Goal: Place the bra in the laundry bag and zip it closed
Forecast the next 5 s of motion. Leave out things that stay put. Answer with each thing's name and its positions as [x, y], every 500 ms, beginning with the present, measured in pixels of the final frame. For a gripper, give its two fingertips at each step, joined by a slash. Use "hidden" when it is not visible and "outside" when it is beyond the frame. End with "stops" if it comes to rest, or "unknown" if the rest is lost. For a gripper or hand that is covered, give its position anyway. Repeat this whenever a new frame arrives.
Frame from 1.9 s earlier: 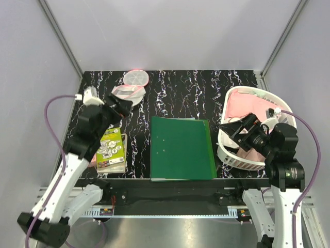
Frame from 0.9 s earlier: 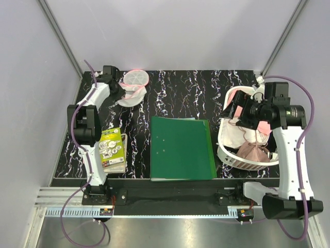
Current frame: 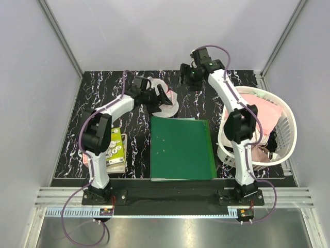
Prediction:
white mesh laundry bag with pink trim: [162, 99] [161, 99] [161, 99] [159, 95] [159, 91] [143, 95] [141, 101] stops
pink bra: [255, 110] [255, 110] [256, 108] [256, 108] [257, 108] [256, 108] [255, 107] [255, 107] [255, 107] [255, 107] [258, 98]
robot's left gripper: [161, 110]/[171, 103] [140, 92]/[150, 87] [146, 102]/[153, 98] [149, 87]/[149, 87] [143, 80]/[143, 80] [129, 86]/[129, 86] [128, 104]/[131, 101] [125, 106]/[133, 102] [132, 110]/[139, 109] [134, 107]/[140, 106] [135, 108]/[141, 107]
robot's right gripper: [177, 87]/[188, 90] [172, 97]/[182, 99] [170, 101]/[174, 102] [175, 91]/[175, 91] [176, 79]/[176, 79] [160, 90]/[164, 91] [168, 88]/[183, 89] [237, 97]/[251, 106] [249, 108]/[255, 112] [249, 109]/[252, 113] [253, 105]/[253, 105]

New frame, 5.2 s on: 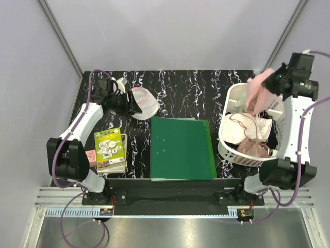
pink bra: [260, 93] [224, 74] [189, 85] [173, 104] [190, 104] [189, 104] [178, 102] [178, 102] [178, 101] [176, 95] [170, 81]
robot's left gripper: [135, 113]/[142, 111] [135, 115]/[143, 113] [132, 111]/[140, 108] [138, 105]/[145, 101] [146, 105]/[153, 101] [149, 105]/[157, 100] [152, 87]/[162, 83] [159, 82]/[169, 79] [159, 97]/[168, 92] [165, 95]/[165, 95] [157, 67]/[157, 67]
robot's right gripper: [263, 84]/[263, 84] [237, 46]/[237, 46] [173, 62]/[173, 62] [182, 93]/[182, 93] [209, 85]/[209, 85] [178, 90]/[181, 91] [178, 95]/[188, 99] [180, 94]/[191, 98] [182, 104]/[193, 108] [189, 98]/[201, 104] [185, 100]/[197, 105]

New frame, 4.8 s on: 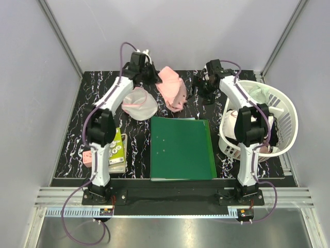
pink bra: [172, 89] [168, 73] [169, 90] [170, 101] [174, 101] [181, 92] [186, 95] [186, 98] stops
robot's left gripper: [161, 81]/[161, 81] [154, 63]/[154, 63] [154, 74]/[154, 74] [156, 89]/[156, 89] [159, 83]/[159, 83] [173, 83]/[173, 83] [180, 91]/[180, 91] [180, 95]/[180, 95] [178, 97]/[183, 94] [176, 99]/[184, 93] [177, 100]/[184, 94]
robot's right gripper: [187, 100]/[200, 105] [183, 99]/[192, 102] [189, 111]/[195, 106] [190, 125]/[190, 115] [188, 122]/[188, 122] [185, 101]/[185, 101] [188, 97]/[188, 97] [186, 98]/[190, 102] [183, 92]/[188, 98] [186, 92]/[191, 98] [194, 97]/[198, 101]

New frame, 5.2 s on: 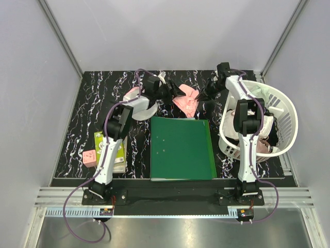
pink bra: [187, 101] [189, 101] [191, 101] [192, 101] [190, 96] [188, 91] [190, 93] [195, 100] [192, 102] [194, 104] [181, 98]
robot's left gripper: [178, 100]/[185, 94] [181, 102]/[189, 96] [181, 101]/[186, 97] [182, 100]/[182, 99] [177, 99]/[177, 99] [176, 89]/[176, 89] [178, 91]/[178, 91] [184, 99]/[184, 98] [164, 102]/[170, 95] [114, 113]/[122, 103] [127, 109]/[128, 108]
robot's right gripper: [196, 99]/[197, 101] [192, 102]/[192, 103] [191, 100]/[194, 103] [201, 90]/[206, 94] [199, 91]/[208, 99] [197, 97]/[207, 106] [196, 94]/[203, 105] [195, 94]/[199, 101] [195, 101]/[195, 101] [198, 102]/[198, 102] [184, 95]/[184, 95]

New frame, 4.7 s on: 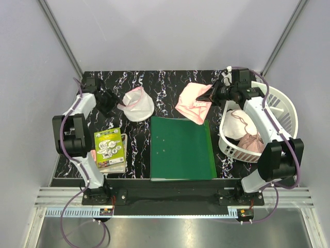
white mesh laundry bag with pink trim: [138, 105] [140, 105] [142, 106] [143, 106] [144, 107] [145, 107] [145, 108] [144, 109] [142, 110] stops
pink bra: [194, 102] [173, 95] [151, 88] [133, 83] [136, 94] [138, 93] [140, 95] [142, 101] [142, 104] stops
robot's left gripper: [117, 114]/[124, 105] [132, 116]/[137, 110] [120, 115]/[125, 104] [126, 111]/[129, 103] [128, 107]/[129, 104] [129, 103]/[129, 103] [130, 100]/[130, 100] [136, 97]/[136, 97] [135, 101]/[135, 101] [136, 103]/[136, 102] [129, 101]/[135, 98]
robot's right gripper: [198, 100]/[198, 100] [172, 90]/[172, 90] [156, 82]/[156, 82] [135, 79]/[135, 79] [137, 91]/[137, 91] [141, 91]/[141, 91] [144, 99]/[144, 99] [145, 100]/[145, 100] [148, 105]/[148, 105] [145, 107]/[145, 107] [142, 108]/[146, 108]

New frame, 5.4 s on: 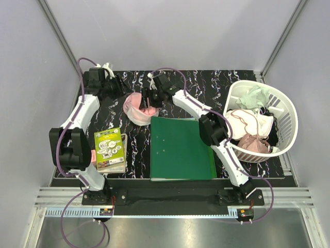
white mesh laundry bag with pink trim: [140, 110] [141, 110] [141, 110] [141, 110] [141, 110] [140, 110] [146, 104] [149, 103] [149, 105] [148, 102] [145, 96]
pink bra: [142, 105] [143, 105] [143, 105] [143, 104] [143, 104] [143, 104] [146, 101] [149, 99] [150, 98] [149, 95] [146, 91]
robot's left gripper: [126, 94]/[132, 91] [134, 95]/[138, 93] [143, 97]/[146, 95] [146, 100]/[150, 99] [147, 99]/[150, 98] [149, 101]/[152, 100] [148, 108]/[150, 107] [145, 108]/[153, 104] [127, 101]/[133, 96] [135, 95]/[140, 91] [134, 88]/[134, 88]
robot's right gripper: [140, 109]/[149, 109] [140, 95]/[151, 93] [158, 100]/[164, 100] [158, 101]/[161, 101] [157, 105]/[160, 106] [156, 105]/[156, 105] [156, 93]/[156, 93] [158, 90]/[158, 90] [161, 93]/[161, 93] [160, 93]/[160, 93] [162, 90]/[162, 90]

